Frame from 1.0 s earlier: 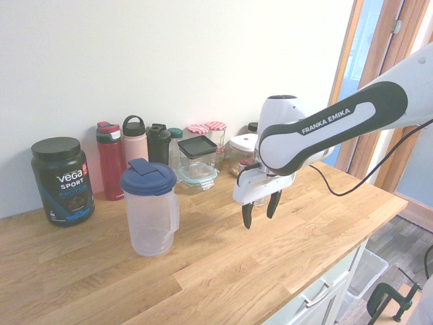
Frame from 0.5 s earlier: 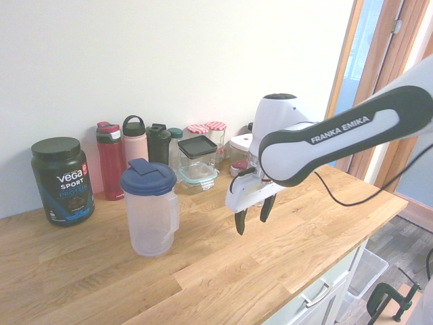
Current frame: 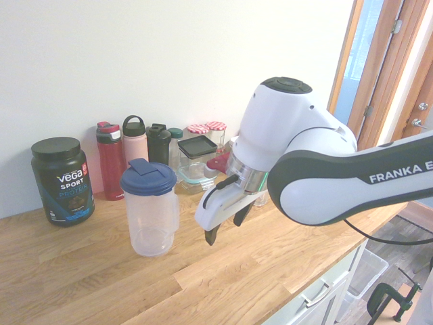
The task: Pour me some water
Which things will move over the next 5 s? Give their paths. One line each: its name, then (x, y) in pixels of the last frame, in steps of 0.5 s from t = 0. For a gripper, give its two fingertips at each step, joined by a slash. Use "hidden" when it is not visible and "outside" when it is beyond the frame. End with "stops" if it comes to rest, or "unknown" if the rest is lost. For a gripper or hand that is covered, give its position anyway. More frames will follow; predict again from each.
clear pitcher with blue lid: (150, 207) (150, 207) (150, 207) (150, 207) (149, 207) (151, 207) (200, 194) (273, 184) (296, 173) (316, 162) (328, 156)
robot gripper: (211, 245)/(237, 225) (168, 224)/(197, 206) (151, 221)/(182, 205) (156, 219)/(178, 206) (163, 216)/(172, 210) (168, 217)/(176, 211) (216, 204)/(225, 198) (295, 187)/(300, 182) (317, 170)/(321, 166) (335, 153)/(339, 150) (343, 143)/(348, 140)

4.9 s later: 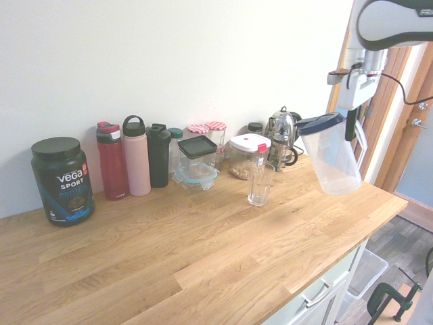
clear pitcher with blue lid: (331, 154) (320, 162) (309, 169) (308, 173) (315, 173) (320, 173) (306, 171) (265, 186) (189, 218) (161, 214) (154, 213)
robot gripper: (348, 141)/(353, 138) (331, 148)/(336, 145) (314, 155)/(320, 152) (316, 160)/(321, 156) (329, 163)/(334, 160) (338, 171)/(343, 169) (323, 175)/(330, 172) (286, 194)/(294, 190) (204, 236)/(214, 230) (172, 227)/(183, 220) (160, 225)/(173, 218)

